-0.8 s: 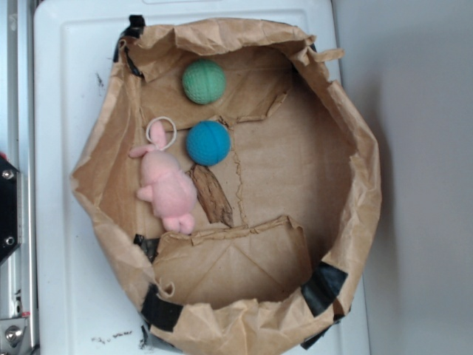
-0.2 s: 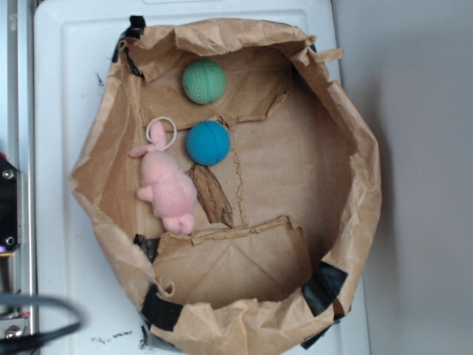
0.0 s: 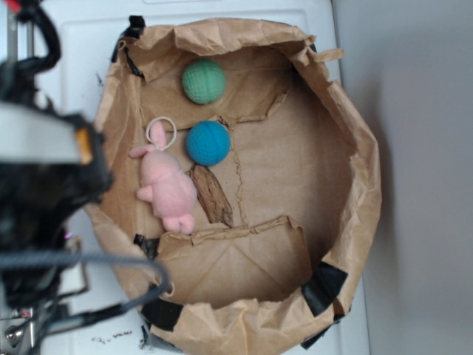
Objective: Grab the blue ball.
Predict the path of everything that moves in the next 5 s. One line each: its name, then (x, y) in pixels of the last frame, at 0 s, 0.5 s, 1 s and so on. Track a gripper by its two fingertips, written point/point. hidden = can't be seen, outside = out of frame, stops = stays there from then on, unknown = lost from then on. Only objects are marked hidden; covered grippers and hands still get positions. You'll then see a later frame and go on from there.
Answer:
blue ball: (208, 143) (208, 143) (208, 143) (208, 143) (208, 143) (208, 143) (206, 143) (202, 144) (199, 144) (199, 145) (192, 150)
robot's right gripper: (36, 171)/(52, 284) (85, 163)/(120, 257) (112, 170)/(163, 244) (111, 171)/(162, 245) (183, 184)/(236, 251) (225, 172)/(275, 232) (216, 146)/(259, 201) (194, 137)/(232, 191) (191, 125)/(229, 179) (201, 138)/(229, 177) (201, 150)/(220, 178)

